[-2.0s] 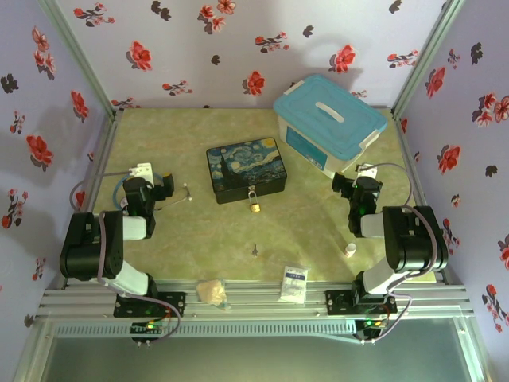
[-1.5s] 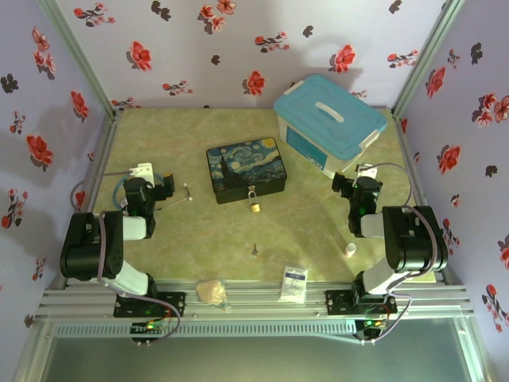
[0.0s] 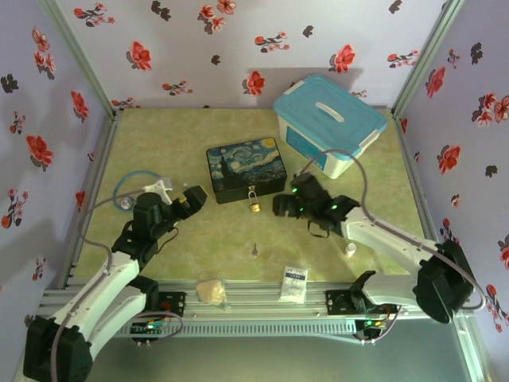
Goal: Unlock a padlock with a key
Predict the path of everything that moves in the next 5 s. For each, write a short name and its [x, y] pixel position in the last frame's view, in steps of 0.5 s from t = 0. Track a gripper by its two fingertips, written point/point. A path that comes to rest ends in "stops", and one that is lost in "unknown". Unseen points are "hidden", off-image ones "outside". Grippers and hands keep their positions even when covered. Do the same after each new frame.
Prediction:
small metal key: [255, 251] [255, 251] hidden hidden hidden hidden [258, 240] [260, 237] [259, 236] [257, 236] [255, 226]
robot's left gripper: [188, 200]/[204, 189] [209, 226]/[227, 216] [208, 226]/[225, 216] [207, 231]/[224, 220] [206, 231]/[223, 220] [208, 234]/[227, 224] [225, 229]/[242, 223] [244, 221]/[250, 223] [257, 218]/[259, 219] [257, 222]/[259, 223] [258, 227]/[258, 227]
robot's right gripper: [282, 204]/[308, 203] [252, 244]/[269, 239] [250, 247]/[264, 243] [253, 250]/[260, 248] [253, 251]/[257, 250] [256, 250]/[256, 250] [266, 249]/[266, 249] [263, 233]/[263, 233] [259, 236]/[260, 236] stops

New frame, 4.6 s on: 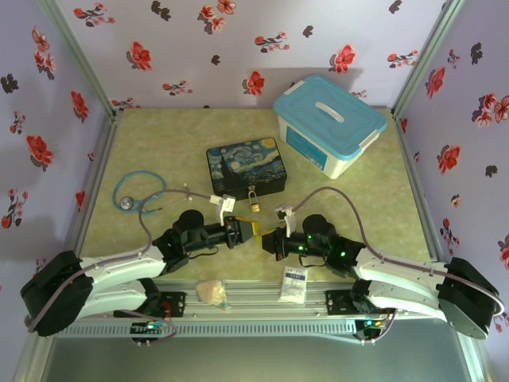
small metal key: [257, 236] [255, 223] [253, 211] [249, 203] [246, 198] [245, 198] [247, 199] [249, 199] [247, 197] [247, 197] [261, 201]
robot's left gripper: [257, 223]/[260, 224] [258, 227]/[258, 227] [251, 204]/[251, 204] [244, 191]/[244, 191] [243, 189]/[243, 189] [244, 188]/[244, 188] [245, 188]/[245, 188] [243, 188]/[243, 188] [244, 188]/[244, 188] [238, 188]/[240, 187] [221, 193]/[239, 187]
robot's right gripper: [259, 235]/[259, 235] [258, 236]/[261, 233] [262, 212]/[275, 206] [252, 201]/[255, 200] [249, 195]/[249, 194] [249, 195]/[249, 195] [250, 196]/[250, 196] [253, 196]/[253, 196] [250, 194]/[251, 194] [251, 194]/[251, 194] [267, 201]/[267, 201]

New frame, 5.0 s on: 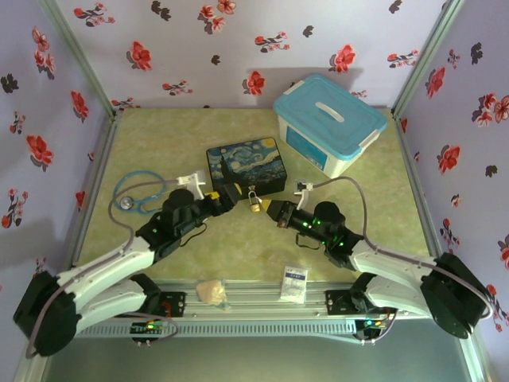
small metal key: [261, 201] [273, 207] [283, 213] [286, 216] [282, 216] [274, 217] [267, 218] [260, 218] [255, 217] stops
brass padlock: [254, 202] [254, 202] [254, 202] [254, 202] [257, 198] [251, 202] [245, 206] [240, 208] stops
Starry Night tin box: [247, 170] [247, 170] [247, 170] [247, 170] [248, 167] [244, 171] [239, 174] [235, 177] stops
robot's left gripper: [221, 193]/[239, 186] [238, 206]/[261, 203] [248, 206]/[264, 206] [253, 207]/[263, 207] [259, 205]/[262, 205] [253, 210]/[255, 210] [248, 208]/[250, 207] [246, 214]/[247, 212] stops
robot's right gripper: [267, 200]/[267, 200] [285, 208]/[285, 208] [289, 213]/[289, 213] [292, 216]/[292, 216] [288, 217]/[288, 217] [288, 222]/[288, 222] [275, 221]/[275, 221] [265, 218]/[265, 218] [259, 216]/[259, 216] stops

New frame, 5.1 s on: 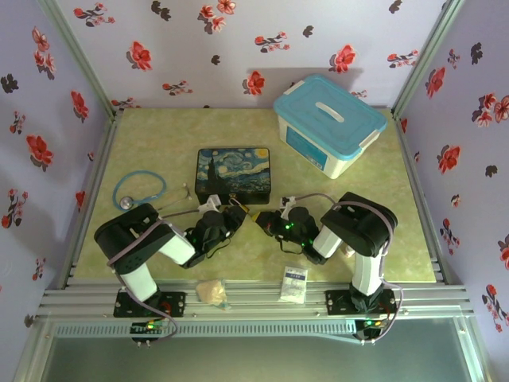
robot's right gripper: [256, 216]/[256, 217] [256, 216]/[256, 216] [258, 213]/[258, 213] [257, 211]/[257, 211] [259, 213]/[259, 213] [258, 214]/[258, 214] [261, 212]/[261, 212] [261, 209]/[261, 209] [263, 207]/[263, 207] [265, 211]/[265, 211] [265, 214]/[265, 215]

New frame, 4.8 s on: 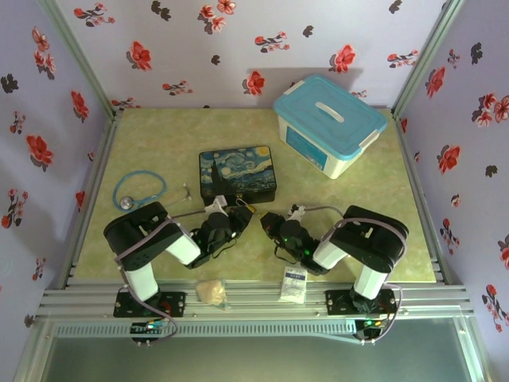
brass padlock: [246, 205] [247, 205] [250, 205] [252, 204] [251, 203] [251, 203] [251, 203] [257, 208] [258, 212] [256, 213] [254, 213]
Starry Night tin box: [238, 175] [238, 174] [238, 175] [239, 174] [239, 174] [239, 174] [239, 174] [244, 177] stops
robot's left gripper: [253, 211]/[253, 209] [254, 210]/[255, 209] [256, 209]/[257, 208] [259, 209]/[259, 207] [259, 208]/[260, 207] [258, 208]/[259, 206] [258, 207]/[259, 206] [264, 214]/[265, 212] [264, 218]/[265, 217] stops
robot's right gripper: [265, 215]/[265, 215] [266, 215]/[266, 215] [267, 215]/[267, 215] [270, 211]/[270, 211] [265, 210]/[265, 210] [264, 209]/[264, 209] [265, 209]/[265, 209] [269, 214]/[277, 219] [282, 219]/[292, 215] [270, 233]/[276, 225] [265, 223]/[269, 218]

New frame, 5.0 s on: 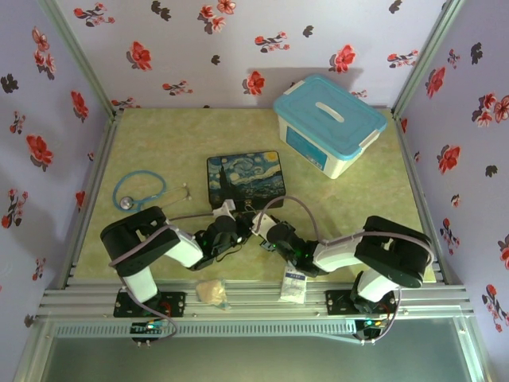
brass padlock: [254, 213] [252, 213] [251, 212] [250, 214] [249, 217] [244, 217] [232, 214] hidden hidden hidden hidden
Starry Night tin box: [247, 181] [246, 181] [243, 181] [242, 182] [241, 184] [239, 184] [235, 184] [234, 183] stops
robot's left gripper: [261, 218]/[262, 217] [259, 218]/[260, 217] [259, 218]/[260, 217] [258, 221]/[259, 220] [254, 223]/[255, 222] [246, 223]/[247, 222] [235, 224]/[237, 223] [231, 224]/[234, 223] [225, 223]/[227, 222] [221, 223]/[224, 223] [219, 229]/[226, 230]
robot's right gripper: [265, 222]/[269, 218] [266, 221]/[267, 220] [265, 221]/[265, 221] [264, 225]/[270, 221] [270, 221]/[277, 217] [273, 210]/[283, 209] [271, 211]/[280, 211] [262, 216]/[273, 214] stops

